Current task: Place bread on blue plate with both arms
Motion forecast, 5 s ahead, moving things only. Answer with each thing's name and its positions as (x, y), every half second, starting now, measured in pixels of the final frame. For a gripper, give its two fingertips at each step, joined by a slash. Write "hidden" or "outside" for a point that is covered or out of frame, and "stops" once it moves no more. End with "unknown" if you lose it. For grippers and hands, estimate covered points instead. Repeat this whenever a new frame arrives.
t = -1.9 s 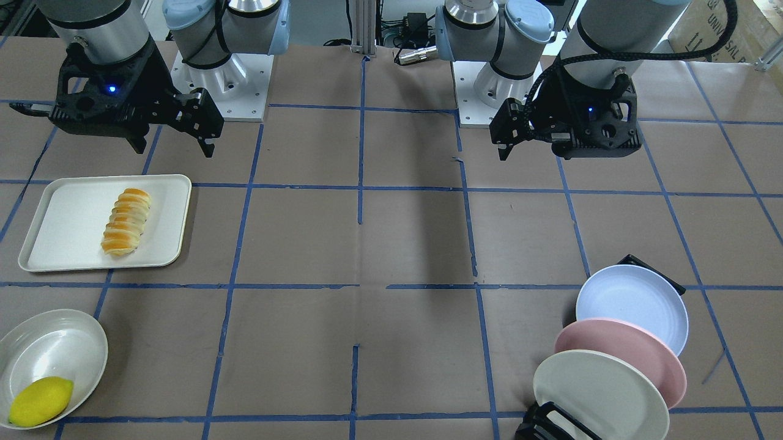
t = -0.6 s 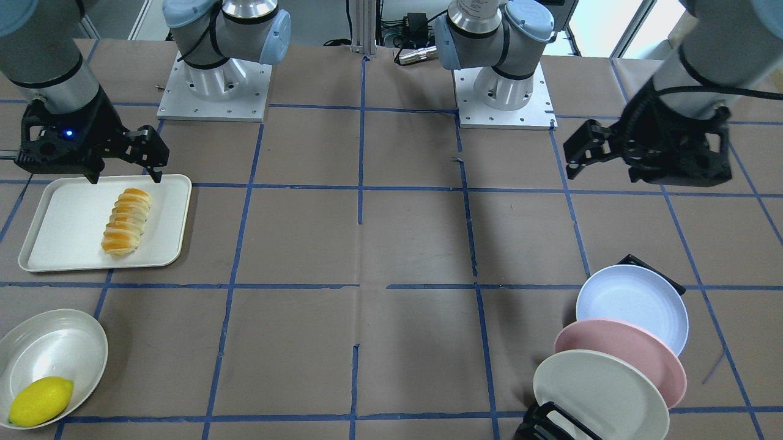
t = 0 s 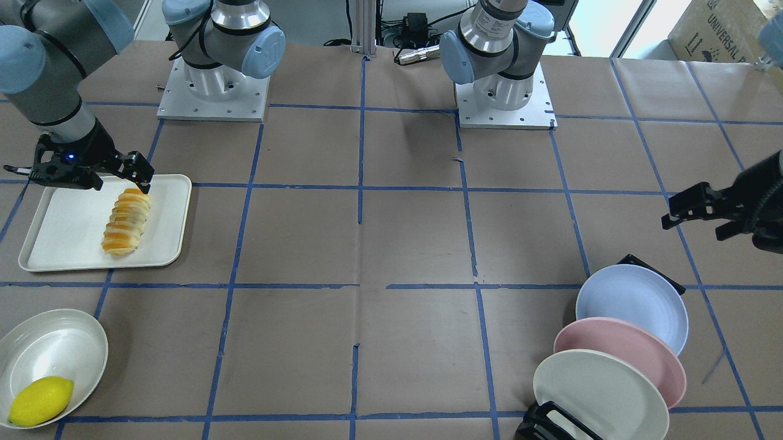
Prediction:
golden ridged bread: (126, 221) (126, 221) (126, 221) (126, 221) (126, 221) (123, 209) (113, 171) (103, 134) (111, 109) (159, 121) (201, 157)
light blue plate: (633, 314) (633, 314) (633, 314) (636, 315) (643, 317) (629, 310) (573, 284) (517, 259) (455, 251) (389, 280) (377, 287)
robot's left gripper: (712, 232)/(662, 223) (722, 300)/(682, 287) (691, 334)/(659, 323) (684, 330)/(665, 324) (692, 333)/(689, 332) (699, 327)/(697, 327) (697, 294)/(695, 293) (613, 249)/(610, 249) (500, 262)/(498, 262) (432, 295)/(429, 294) (408, 300)/(405, 299)
robot's right gripper: (145, 191)/(102, 188) (151, 197)/(110, 193) (140, 215)/(100, 211) (147, 217)/(108, 215) (146, 219)/(110, 217) (139, 221)/(123, 221) (119, 214)/(114, 214) (99, 145)/(93, 145) (119, 101)/(112, 101) (173, 117)/(166, 117) (231, 158)/(225, 160)

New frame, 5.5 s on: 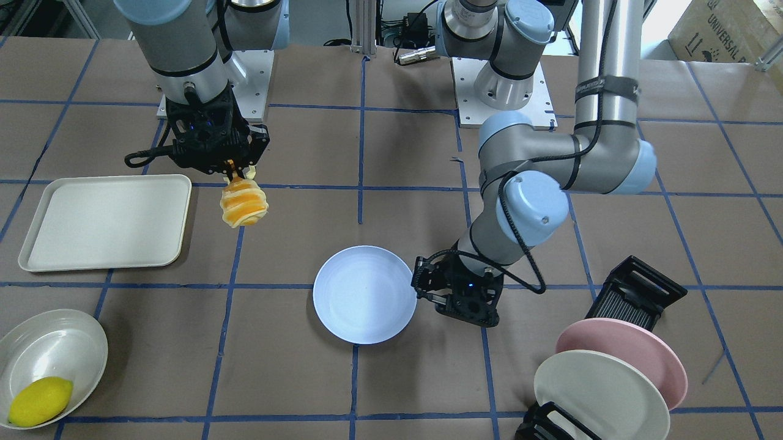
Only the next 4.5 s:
golden ridged bread: (243, 193) (297, 244) (351, 294) (361, 304) stops
robot's left gripper: (458, 300)/(426, 290) (539, 241)/(485, 232) (563, 188)/(504, 180) (576, 179)/(517, 173) (574, 175)/(516, 169) (575, 175)/(516, 169) (575, 175)/(517, 169) (579, 173)/(520, 169) (576, 167)/(517, 166) (575, 166)/(517, 165)
robot's right gripper: (247, 187)/(241, 188) (317, 245)/(312, 246) (363, 292)/(358, 293) (365, 297)/(360, 299) (368, 294)/(352, 298) (374, 270)/(328, 281) (346, 243)/(291, 252) (258, 210)/(194, 213) (221, 159)/(154, 163) (219, 148)/(154, 151)

